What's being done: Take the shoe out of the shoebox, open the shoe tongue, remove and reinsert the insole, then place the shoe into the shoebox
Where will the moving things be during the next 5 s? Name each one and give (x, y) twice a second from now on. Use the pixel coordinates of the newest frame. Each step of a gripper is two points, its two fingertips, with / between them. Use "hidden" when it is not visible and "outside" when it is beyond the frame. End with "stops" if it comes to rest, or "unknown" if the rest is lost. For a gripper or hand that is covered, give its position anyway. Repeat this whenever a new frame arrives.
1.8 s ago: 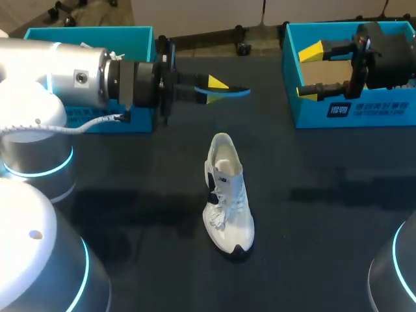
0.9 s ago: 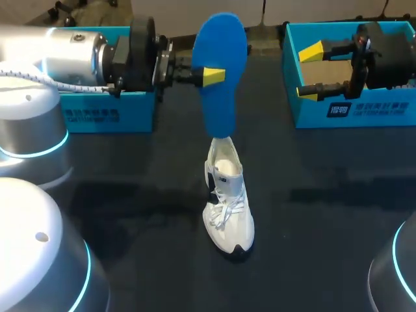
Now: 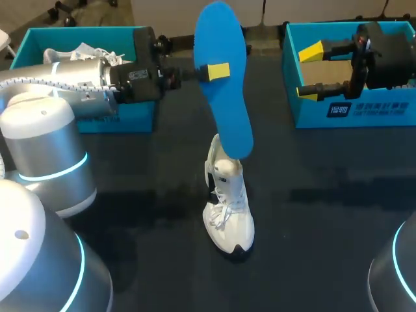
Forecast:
blue and black insole: (225, 77) (225, 98) (228, 107) (228, 111) (235, 113) (242, 113) stops
robot's left gripper: (228, 68)/(229, 69) (228, 85)/(228, 84) (231, 87)/(231, 85) (233, 90)/(233, 88) (240, 91)/(240, 89) (246, 91)/(246, 89) stops
robot's right gripper: (299, 60)/(298, 91) (299, 60)/(298, 91) (290, 55)/(296, 85) (278, 51)/(295, 81) (261, 42)/(288, 70) (241, 38)/(280, 61) (236, 44)/(282, 57) (230, 52)/(279, 56) (227, 52)/(276, 53) (231, 39)/(280, 43) (253, 35)/(299, 46)

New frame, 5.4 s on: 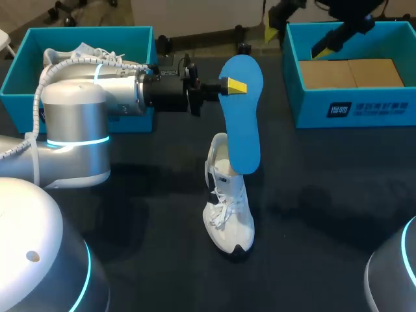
blue and black insole: (242, 113) (242, 113) (242, 113) (242, 113) (240, 111) (235, 101) (232, 86) (231, 75) (229, 72) (227, 75) (228, 78)
robot's left gripper: (246, 91)/(246, 89) (246, 91)/(246, 89) (246, 91)/(246, 89) (246, 91)/(246, 89) (246, 90)/(246, 88) (241, 87)/(241, 86) (235, 78)/(234, 78) (236, 78)/(236, 79) (233, 76)/(232, 78) stops
robot's right gripper: (268, 40)/(309, 55) (274, 49)/(306, 70) (280, 61)/(302, 86) (285, 71)/(297, 97) (289, 78)/(295, 105) stops

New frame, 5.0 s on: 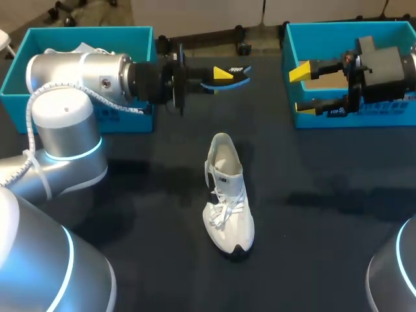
blue and black insole: (228, 78) (229, 80) (235, 80) (247, 80) (258, 80) (262, 80) (265, 80) (269, 79) (274, 73) (270, 64) (265, 57)
robot's left gripper: (232, 78)/(232, 81) (232, 84)/(232, 86) (238, 85)/(238, 87) (254, 85)/(254, 87) (264, 82)/(264, 84) (267, 82)/(267, 84) (267, 78)/(267, 85) (252, 62)/(252, 94) (223, 70)/(222, 107) (201, 89)/(195, 128) (198, 94)/(190, 133)
robot's right gripper: (290, 80)/(296, 106) (289, 80)/(295, 107) (279, 83)/(285, 109) (266, 85)/(271, 108) (261, 92)/(264, 104) (261, 93)/(262, 101) (261, 96)/(261, 98) (268, 95)/(268, 96) (273, 90)/(273, 91) (267, 81)/(268, 81) (261, 79)/(261, 79)

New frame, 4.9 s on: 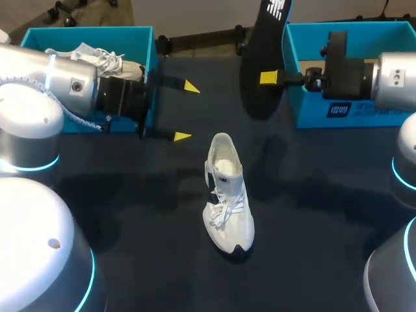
blue and black insole: (265, 57) (265, 57) (265, 56) (261, 56) (255, 59) (249, 63) (244, 67) (237, 78) (232, 89) (233, 94) (235, 105)
robot's left gripper: (198, 94)/(190, 133) (198, 95)/(190, 133) (194, 108)/(187, 145) (184, 132)/(176, 166) (188, 141)/(182, 173) (191, 144)/(189, 174) (200, 146)/(197, 175) (204, 147)/(201, 176) (204, 149)/(200, 177) stops
robot's right gripper: (261, 79)/(262, 79) (261, 79)/(261, 79) (262, 77)/(263, 77) (255, 83)/(255, 83) (253, 84)/(254, 84) (247, 92)/(247, 92) (244, 96)/(244, 96) (230, 114)/(231, 114) (229, 116)/(230, 116) (230, 122)/(230, 122) (233, 132)/(233, 132)

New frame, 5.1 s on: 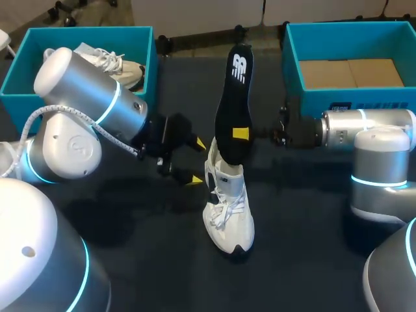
blue and black insole: (235, 107) (235, 107) (229, 105) (226, 108) (224, 118) (223, 129) (222, 140) stops
robot's right gripper: (233, 133)/(233, 133) (233, 133)/(233, 133) (228, 128)/(228, 128) (224, 132)/(224, 131) (224, 142)/(224, 142) (223, 153)/(223, 153) (222, 163)/(222, 162) (225, 161)/(226, 161) (224, 165)/(224, 165) (225, 165)/(225, 162) (223, 159)/(224, 155)

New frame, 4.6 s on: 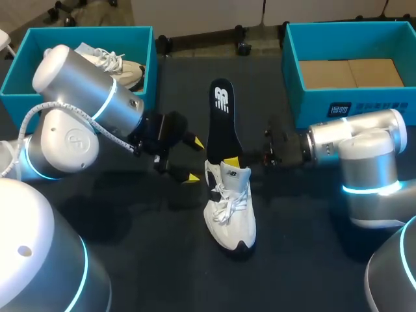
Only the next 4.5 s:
blue and black insole: (224, 140) (222, 139) (222, 139) (223, 147) (224, 154) (224, 155) (223, 155) (224, 160) (224, 165) (225, 169)
robot's right gripper: (225, 164)/(226, 161) (223, 157)/(224, 153) (222, 150)/(223, 147) (225, 151)/(225, 151) (226, 165)/(226, 164) (226, 159)/(227, 155) (223, 151)/(224, 149) (225, 158)/(225, 158) (226, 168)/(226, 168) (222, 155)/(222, 153)

